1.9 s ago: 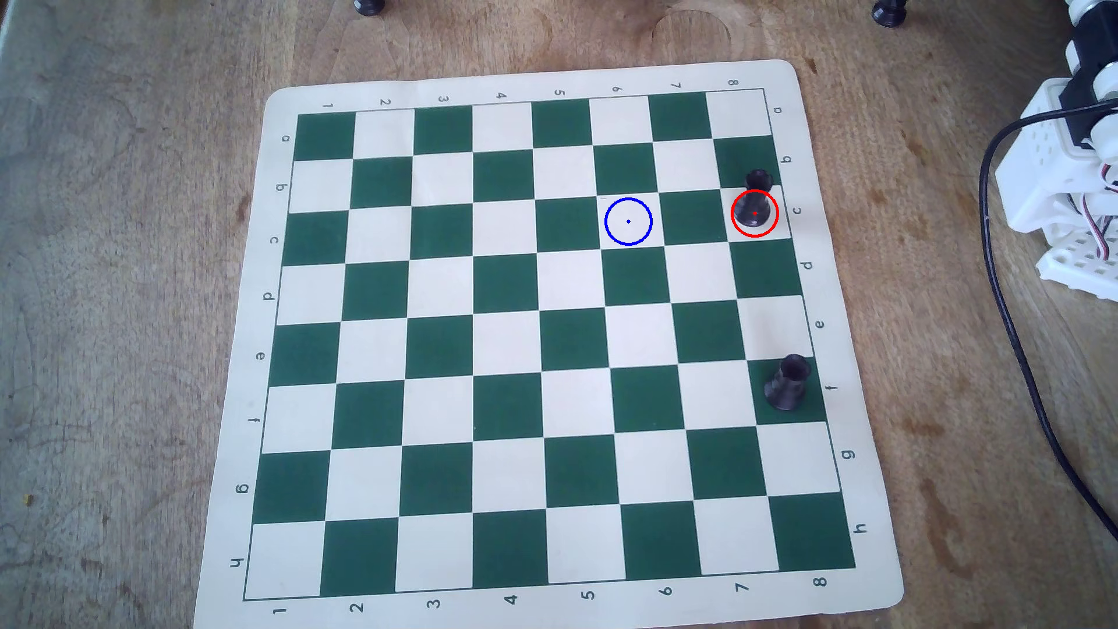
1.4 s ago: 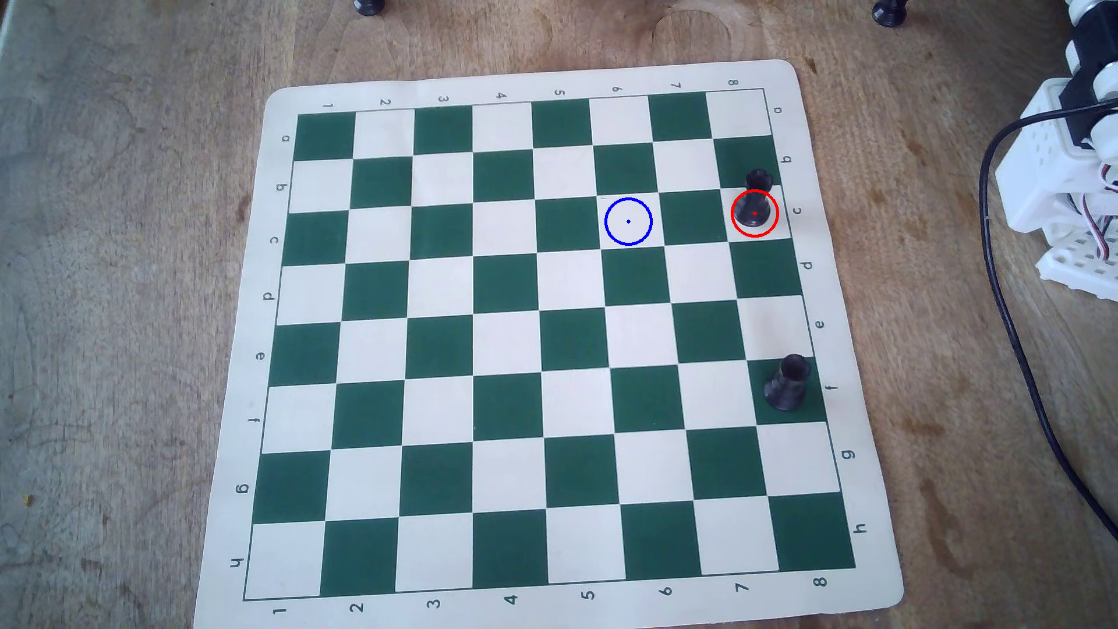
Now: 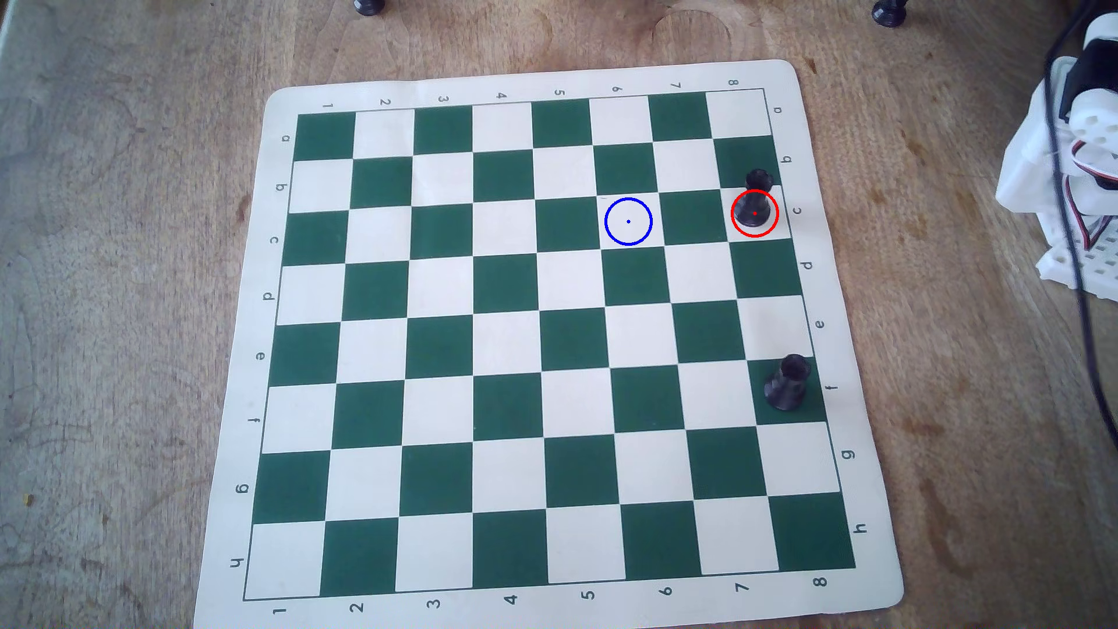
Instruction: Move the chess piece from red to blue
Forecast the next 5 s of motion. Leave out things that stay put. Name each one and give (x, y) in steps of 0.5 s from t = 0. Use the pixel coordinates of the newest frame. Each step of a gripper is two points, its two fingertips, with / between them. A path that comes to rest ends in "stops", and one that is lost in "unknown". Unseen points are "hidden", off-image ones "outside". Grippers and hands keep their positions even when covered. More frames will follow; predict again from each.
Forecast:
black chess rook: (755, 199) (755, 199) (755, 199) (755, 199) (755, 199) (757, 183) (760, 167) (748, 156) (681, 168) (637, 189) (631, 211)
gripper: outside outside/(825, 51) (836, 153)/(837, 215) (761, 169)/(755, 216) (740, 175)/(734, 205) (740, 184)/(736, 208) (740, 192)/(738, 200) (767, 121)/(766, 130) (653, 108)/(651, 117) (636, 200)/(634, 209) (624, 204)/(622, 212)

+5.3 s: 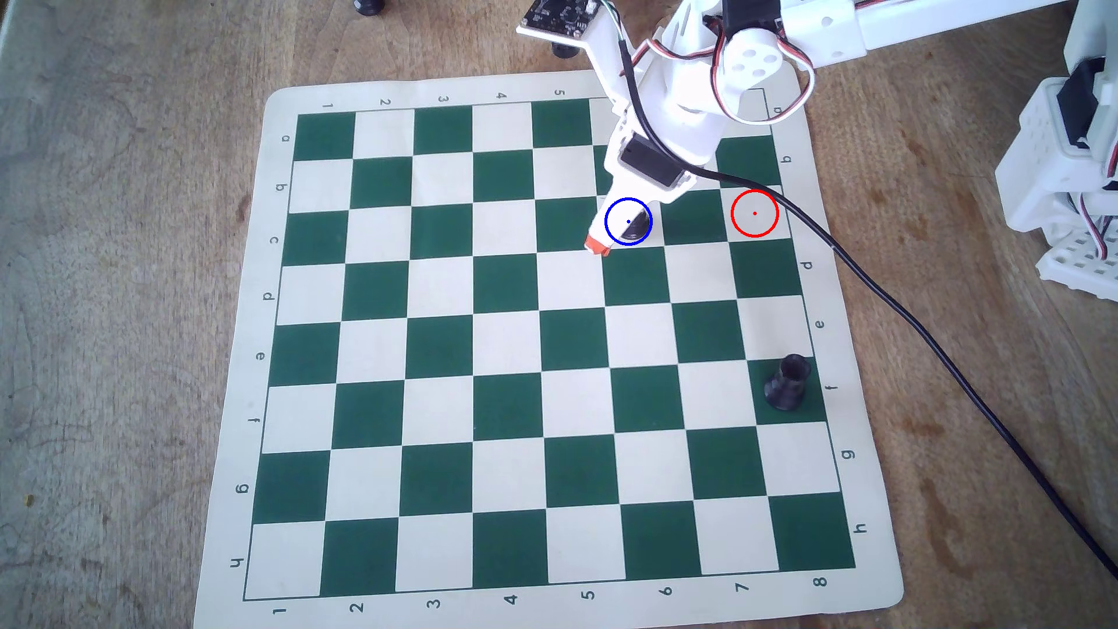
gripper: (611, 197)/(599, 237) (669, 161)/(657, 199) (750, 155)/(750, 155) outside outside outside stops

